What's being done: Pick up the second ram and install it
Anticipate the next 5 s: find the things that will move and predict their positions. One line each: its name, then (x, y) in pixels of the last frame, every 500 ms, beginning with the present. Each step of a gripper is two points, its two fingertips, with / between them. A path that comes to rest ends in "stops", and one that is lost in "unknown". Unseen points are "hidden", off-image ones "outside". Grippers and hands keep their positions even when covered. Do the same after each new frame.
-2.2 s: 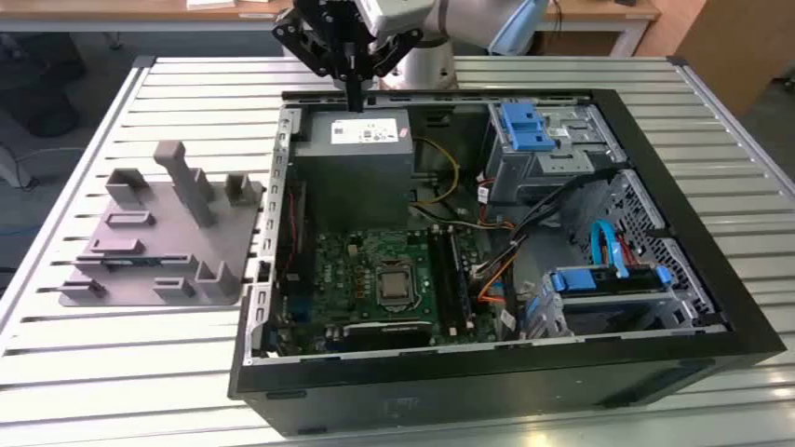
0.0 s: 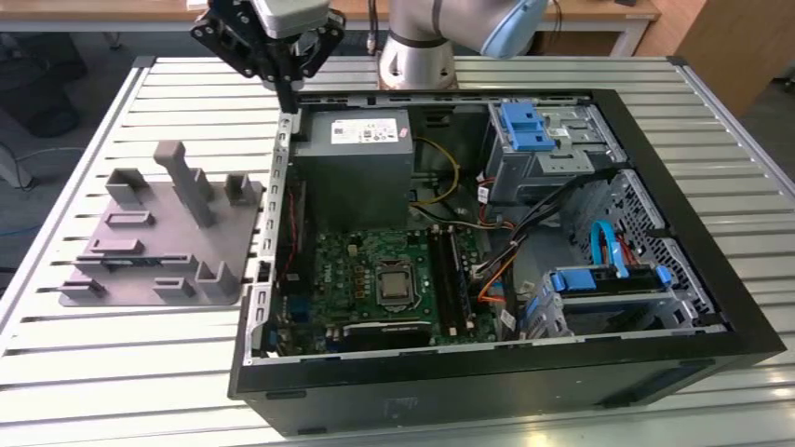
gripper: (294, 111)/(294, 111) (273, 112)/(272, 112) (251, 112)/(250, 112) (236, 113)/(236, 113) (217, 114)/(217, 114) (201, 114)/(201, 114) (188, 115)/(188, 115) (177, 115)/(177, 115) (165, 116)/(164, 116) (151, 117)/(151, 117) (139, 117)/(138, 117)

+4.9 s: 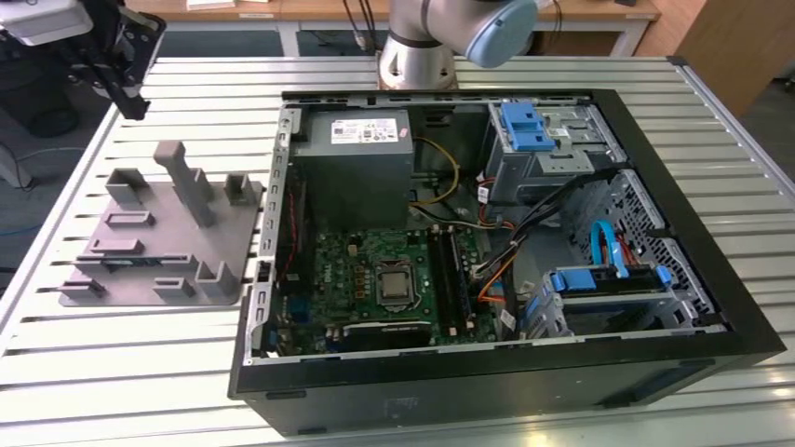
gripper: (141, 117)/(141, 117) (128, 118)/(128, 118) (115, 119)/(114, 119) (104, 120)/(104, 120) (95, 121)/(95, 121) (87, 121)/(86, 121) (78, 122)/(78, 122) (70, 123)/(70, 123) (60, 124)/(60, 124) (51, 127)/(51, 127) (54, 133)/(54, 133)

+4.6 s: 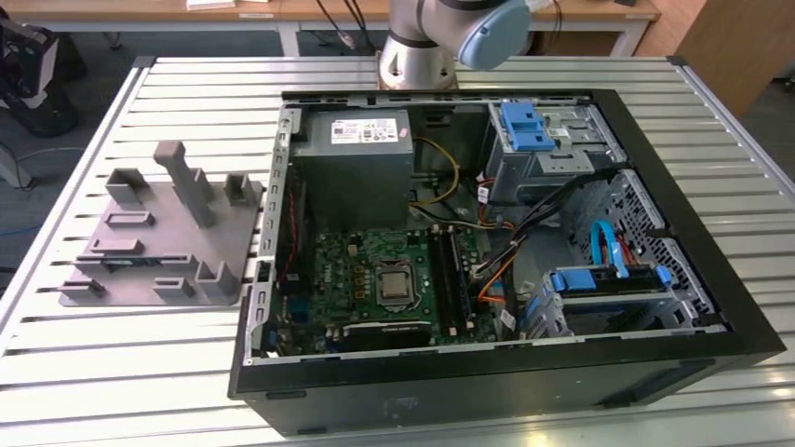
gripper: (51, 128)/(51, 128) (55, 134)/(55, 134) (59, 140)/(59, 140) (61, 144)/(61, 144) (63, 146)/(62, 146) (64, 149)/(64, 149) (66, 151)/(66, 151) (68, 154)/(68, 154) (70, 158)/(70, 158) (72, 161)/(72, 161) (74, 164)/(74, 164)

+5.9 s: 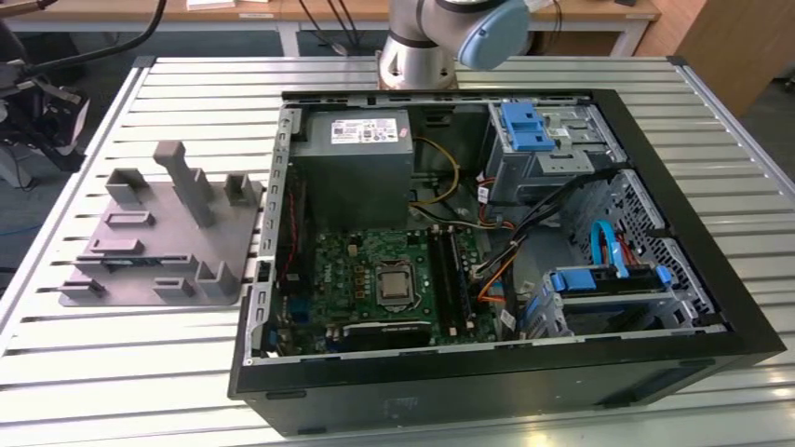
gripper: (78, 169)/(78, 169) (81, 172)/(81, 172) (83, 176)/(83, 176) (86, 179)/(86, 179) (89, 182)/(89, 182) (91, 185)/(91, 185) (94, 188)/(93, 188) (96, 191)/(95, 191) (98, 194)/(98, 194) (100, 197)/(100, 197) (102, 200)/(102, 200)

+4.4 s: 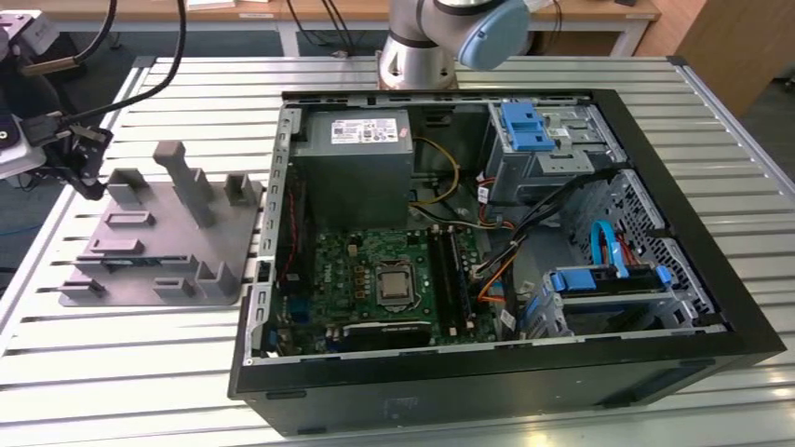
gripper: (100, 196)/(99, 196) (102, 199)/(102, 199) (104, 202)/(104, 202) (107, 206)/(107, 206) (109, 209)/(109, 209) (112, 213)/(112, 213) (115, 218)/(115, 218) (114, 225)/(114, 225) (115, 231)/(115, 231) (123, 233)/(123, 233) (125, 241)/(125, 241)

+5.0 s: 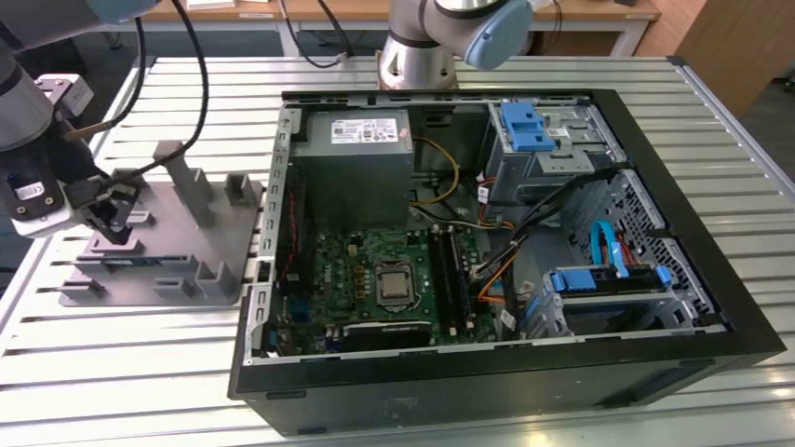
gripper: (125, 241)/(125, 241) (130, 247)/(129, 247) (134, 250)/(134, 250) stops

